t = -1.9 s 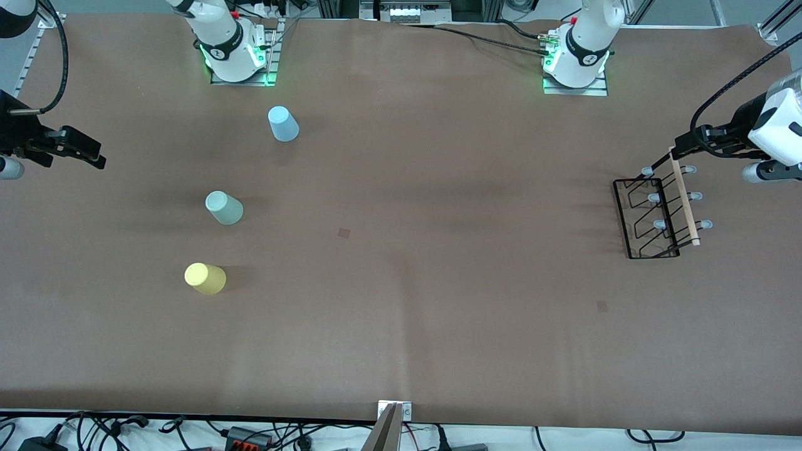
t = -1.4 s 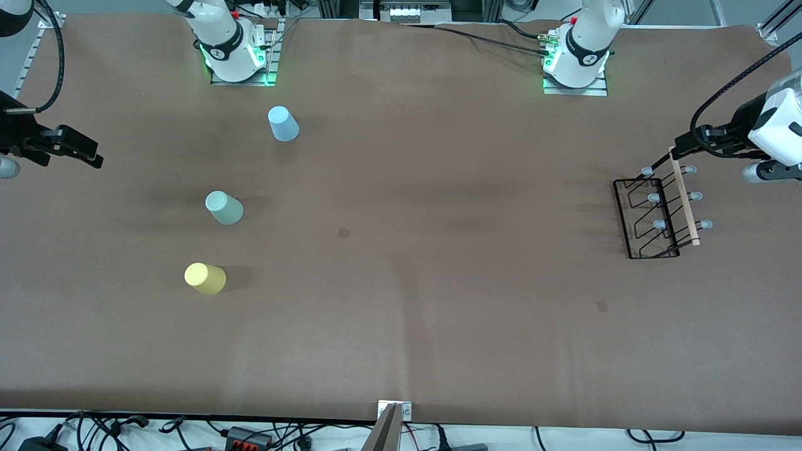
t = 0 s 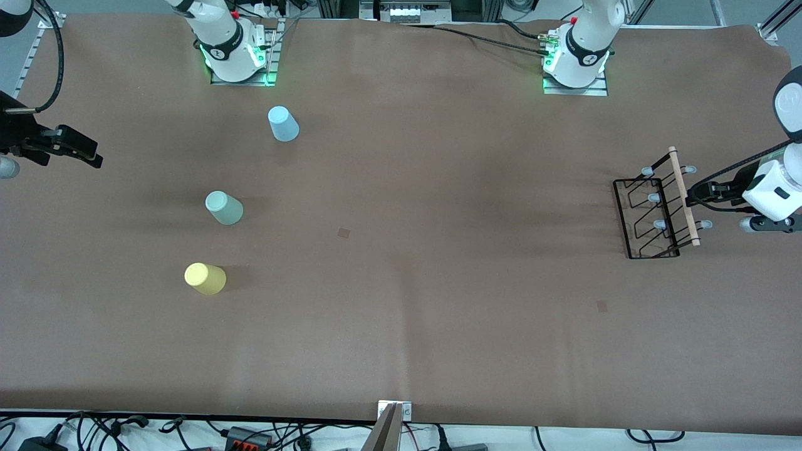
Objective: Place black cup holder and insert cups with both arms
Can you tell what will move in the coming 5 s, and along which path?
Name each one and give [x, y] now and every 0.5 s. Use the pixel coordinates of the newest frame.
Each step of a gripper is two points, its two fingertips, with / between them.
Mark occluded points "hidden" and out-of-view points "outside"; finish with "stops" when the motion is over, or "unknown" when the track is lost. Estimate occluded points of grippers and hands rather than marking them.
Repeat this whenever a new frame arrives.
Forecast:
black wire cup holder with wooden handle: [657, 209] [657, 209] [657, 209] [657, 209] [657, 209] [655, 208] [640, 205] [603, 202] [567, 198] [512, 193] [456, 188]
robot's left gripper: [690, 204]/[733, 203] [688, 208]/[728, 209] [675, 200]/[712, 201] [673, 199]/[699, 200] [676, 199]/[693, 200] [680, 199]/[687, 199] [676, 196]/[682, 196] [662, 191]/[669, 191] [586, 184]/[593, 185] [506, 175]/[513, 175] [451, 174]/[457, 174]
robot's right gripper: [49, 162]/[98, 164] [50, 161]/[99, 164] [52, 161]/[100, 164] [51, 161]/[99, 164] [49, 161]/[98, 164] [49, 161]/[97, 164] [54, 162]/[103, 164] [92, 177]/[137, 177] [151, 182]/[191, 184] [183, 198]/[219, 200] [186, 207]/[220, 209]

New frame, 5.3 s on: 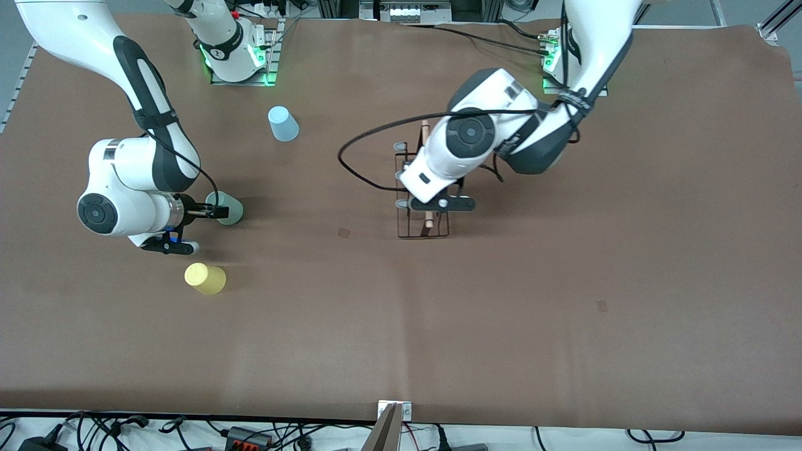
pale green cup: [224, 208] [224, 208] [224, 208] [224, 208] [223, 208] [222, 212] [222, 219] [245, 222] [306, 205] [335, 183] hidden
robot's left gripper: [425, 175]/[431, 175] [409, 172]/[415, 172] [412, 176]/[418, 176] [412, 179]/[418, 179] [412, 180]/[418, 179] [407, 181]/[425, 180] [439, 186]/[459, 184] [537, 201]/[564, 198] [617, 179]/[664, 169] [640, 179]/[690, 172] [656, 160]/[706, 154]
robot's right gripper: [191, 207]/[223, 211] [192, 207]/[224, 210] [197, 205]/[228, 208] [199, 203]/[230, 207] [204, 203]/[229, 205] [203, 205]/[225, 207] [183, 214]/[208, 214] [219, 218]/[246, 215] [289, 203]/[315, 194] [335, 163]/[361, 155] [360, 147]/[385, 140]

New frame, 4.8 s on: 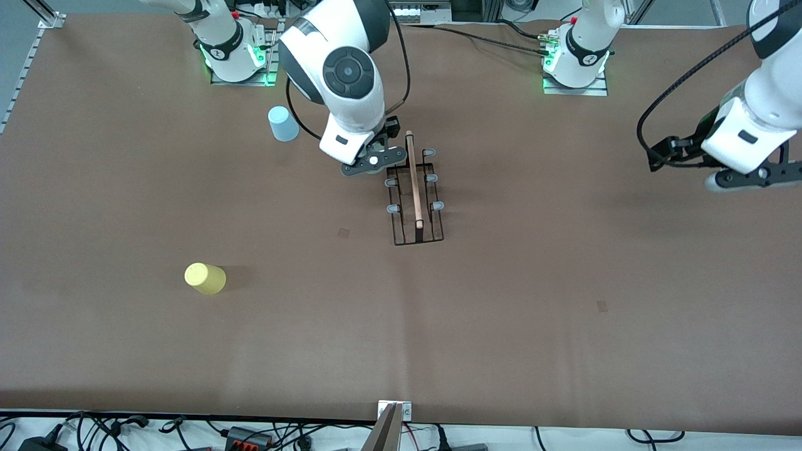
robot's right gripper: [354, 150]/[380, 143] [364, 150]/[388, 143] [371, 155]/[395, 148] [371, 157]/[395, 150] [372, 162]/[405, 155] [357, 163]/[396, 156] [236, 212]/[277, 222] [168, 260]/[204, 273] [163, 277]/[199, 285] [173, 282]/[208, 287] [179, 279]/[213, 284]

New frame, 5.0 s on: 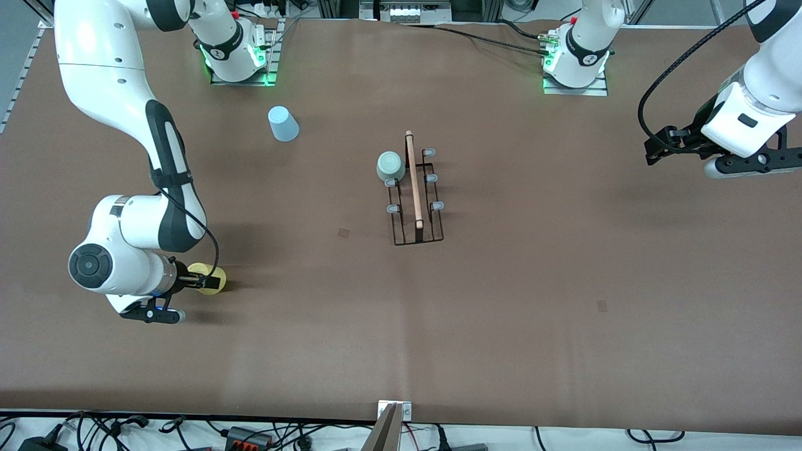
yellow cup: [205, 278] [205, 279] [204, 280] [256, 258] [321, 231] [383, 204] [389, 209] stops
robot's right gripper: [179, 279]/[213, 283] [189, 276]/[214, 279] [186, 279]/[211, 281] [232, 263]/[258, 262] [322, 224]/[349, 217] [366, 208]/[392, 200] [374, 215]/[399, 207] [376, 218]/[401, 210] [376, 219]/[401, 211] [376, 217]/[407, 207] [361, 223]/[397, 213]

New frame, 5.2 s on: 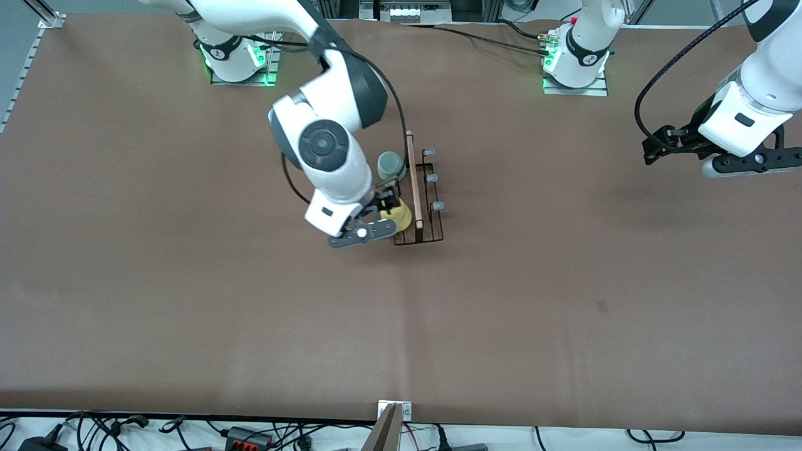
robot's right gripper: [347, 221]/[386, 212] [295, 223]/[340, 217] [216, 232]/[263, 233] [144, 245]/[188, 255] [72, 250]/[112, 262] [14, 216]/[62, 225] [33, 196]/[81, 202] [37, 177]/[85, 181] [36, 183]/[85, 187] [43, 188]/[91, 191] [43, 190]/[92, 192]

